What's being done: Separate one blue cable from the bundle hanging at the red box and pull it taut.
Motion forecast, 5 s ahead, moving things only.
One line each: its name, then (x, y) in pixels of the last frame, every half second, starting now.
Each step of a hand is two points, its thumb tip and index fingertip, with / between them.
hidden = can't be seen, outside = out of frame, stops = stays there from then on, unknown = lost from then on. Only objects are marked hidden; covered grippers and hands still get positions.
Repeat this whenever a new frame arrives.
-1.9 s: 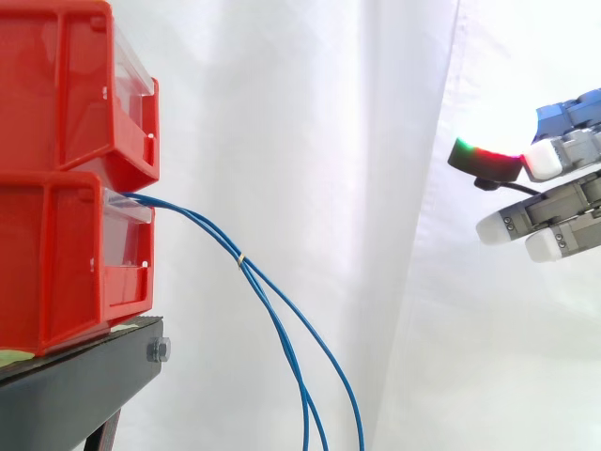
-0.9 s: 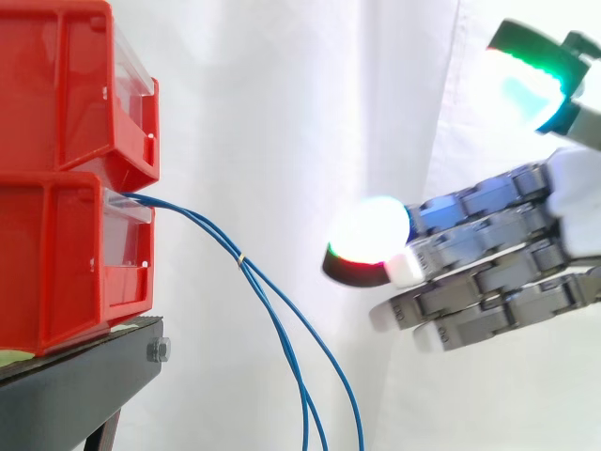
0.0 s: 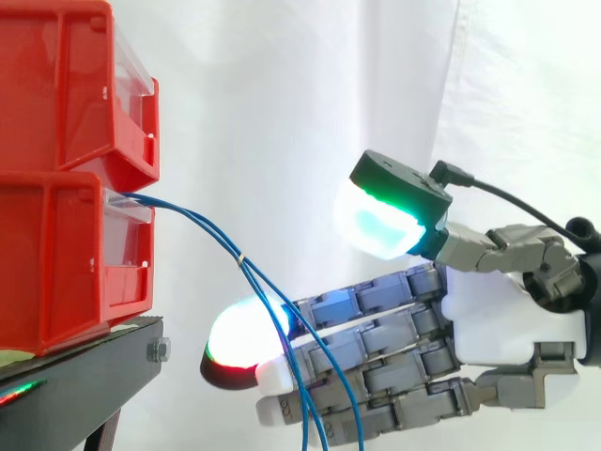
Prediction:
blue cable: (275, 288) (275, 288) (275, 288) (279, 288) (341, 253) (364, 229) (362, 228) (362, 226) (364, 224) (369, 222) (373, 220)
blue cable: (262, 295) (262, 295) (262, 295) (268, 292) (323, 267) (347, 245) (351, 236) (351, 229) (355, 225) (364, 222) (372, 223)
blue cable: (258, 292) (258, 292) (258, 292) (261, 292) (304, 251) (333, 234) (337, 225) (340, 219) (346, 217) (355, 214) (363, 216)
small yellow tie: (240, 260) (240, 260) (240, 260) (241, 257) (251, 212) (258, 189) (280, 190) (301, 189) hidden (332, 195) hidden
five-fingered robot hand: (348, 222)/(225, 327) (335, 221)/(202, 341) (331, 212)/(204, 332) (328, 212)/(202, 308) (333, 159)/(207, 238) (334, 159)/(216, 208) (335, 140)/(248, 204) (331, 170)/(274, 200) (327, 192)/(291, 198) (332, 151)/(300, 194) (327, 173)/(308, 193)

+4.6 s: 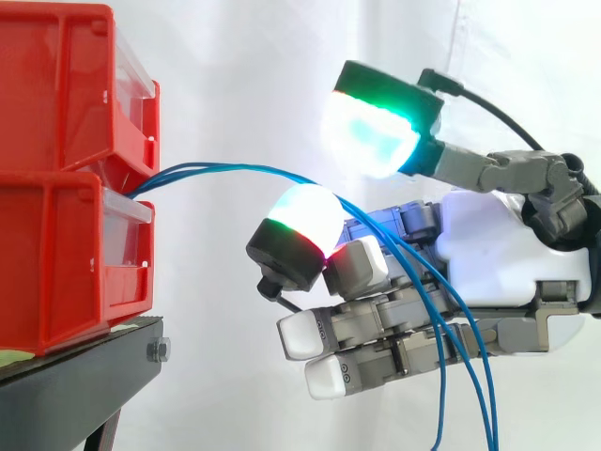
blue cable: (371, 221) (374, 220) (376, 218) (375, 216) (361, 233) (347, 249) (350, 238) (365, 219) (379, 200) (387, 192) (391, 191)
blue cable: (366, 222) (374, 224) (376, 221) (374, 219) (357, 232) (344, 249) (347, 235) (361, 216) (375, 197) (383, 190) (387, 190)
blue cable: (358, 213) (364, 216) (366, 214) (367, 212) (352, 228) (340, 246) (347, 236) (357, 215) (368, 194) (377, 186) (384, 187)
small yellow tie: (332, 195) hidden hidden hidden hidden hidden (344, 222) (349, 199) (355, 176) (355, 163) (352, 158)
five-fingered robot hand: (334, 138)/(300, 193) (325, 182)/(310, 194) (324, 179)/(313, 192) (325, 174)/(315, 191) (331, 180)/(319, 223) (335, 238)/(323, 254) (326, 180)/(318, 237) (333, 161)/(328, 213) (341, 142)/(338, 189) (338, 130)/(338, 177) (329, 124)/(332, 173)

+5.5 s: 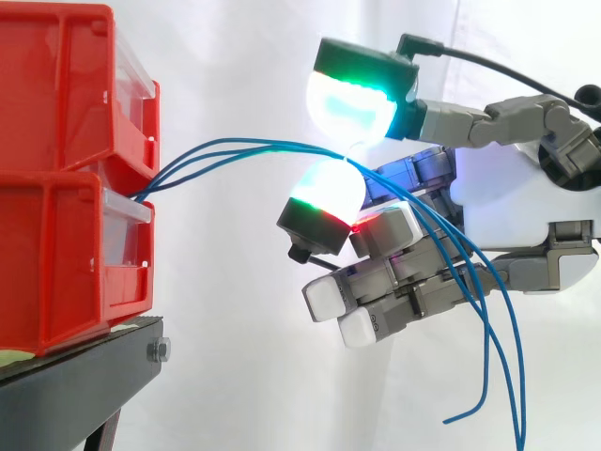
blue cable: (394, 190) (394, 194) (395, 196) (400, 208) (398, 210) (395, 209) (387, 212) (377, 216) stops
blue cable: (391, 190) (390, 194) (390, 196) (396, 207) (396, 210) (393, 210) (382, 211) (372, 214) (374, 216) stops
blue cable: (391, 188) (385, 190) (392, 195) (394, 205) (395, 208) (398, 210) (391, 214) (378, 218) stops
small yellow tie: (349, 153) (356, 170) (352, 163) (356, 180) hidden hidden hidden (350, 195) stops
five-fingered robot hand: (319, 117)/(326, 168) (318, 143)/(325, 174) (319, 125)/(327, 174) (322, 158)/(337, 188) (326, 169)/(337, 189) (331, 171)/(335, 185) (327, 166)/(331, 190) (317, 161)/(326, 200) (316, 164)/(326, 200) (316, 163)/(326, 201) (317, 170)/(327, 201)

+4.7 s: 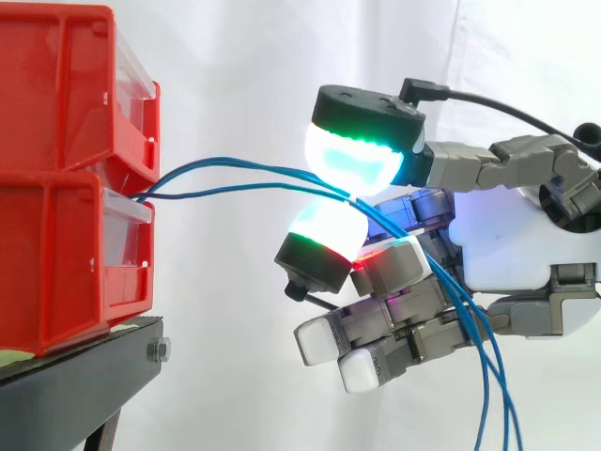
blue cable: (379, 219) (377, 218) (380, 219) (379, 217) (377, 215) (377, 215) (378, 216) (378, 216) (378, 222) (369, 227) (382, 227)
blue cable: (378, 220) (378, 219) (378, 219) (380, 219) (382, 219) (383, 219) (384, 220) (384, 220) (382, 226) (346, 244) (246, 303)
small yellow tie: (353, 197) (353, 197) (354, 199) (353, 198) (352, 198) (351, 198) (352, 199) (352, 200) hidden (363, 227) (363, 232)
five-fingered robot hand: (317, 170)/(327, 202) (316, 170)/(327, 201) (316, 174)/(327, 202) (317, 171)/(326, 200) (317, 168)/(325, 198) (317, 168)/(325, 198) (314, 174)/(325, 199) (314, 173)/(325, 199) (324, 170)/(324, 195) (321, 141)/(322, 185) (315, 142)/(324, 192)

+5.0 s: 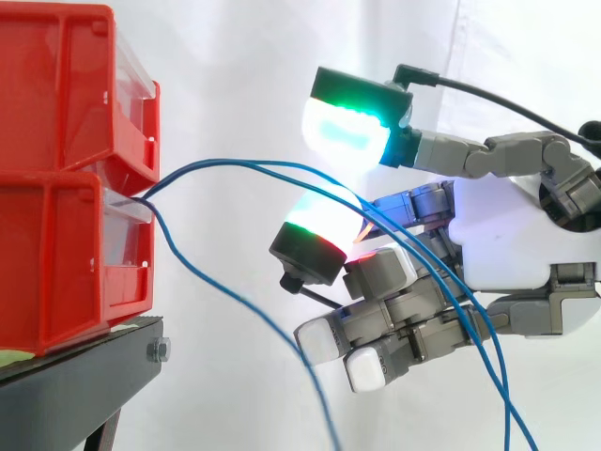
blue cable: (382, 216) (368, 231) (356, 228) (363, 246) (389, 256) (385, 252) (363, 241) (398, 250) (377, 239) (409, 250) (387, 239)
blue cable: (382, 227) (367, 232) (251, 284) (250, 289) (251, 288) (248, 288) stops
blue cable: (246, 303) (236, 310) stops
small yellow tie: (363, 232) (372, 256) (290, 373) (271, 391) (275, 393) (271, 395) (256, 398) (267, 398) (257, 398) (266, 400) (267, 400)
five-fingered robot hand: (315, 142)/(324, 192) (318, 186)/(324, 225) (339, 225)/(320, 230) (328, 183)/(328, 245) (326, 219)/(332, 246) (327, 219)/(332, 243) (328, 187)/(332, 243) (328, 210)/(337, 237) (330, 182)/(340, 233) (326, 213)/(341, 236) (329, 191)/(347, 229)

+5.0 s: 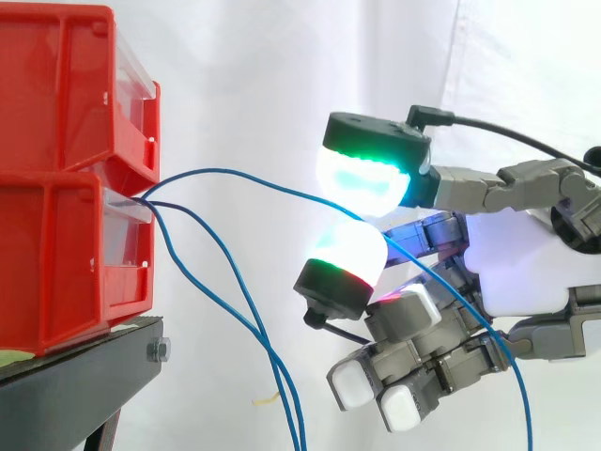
blue cable: (387, 239) (387, 242) (379, 239) (368, 237) (364, 239) (384, 245) (377, 248) (387, 240) (405, 217) (411, 202) (404, 205)
five-fingered robot hand: (329, 191)/(347, 229) (326, 196)/(348, 231) (326, 186)/(343, 231) (325, 173)/(331, 231) (324, 173)/(319, 229) (325, 177)/(316, 234) (326, 190)/(319, 246) (340, 193)/(337, 248) (347, 170)/(349, 215) (340, 167)/(352, 192) (341, 174)/(357, 198)

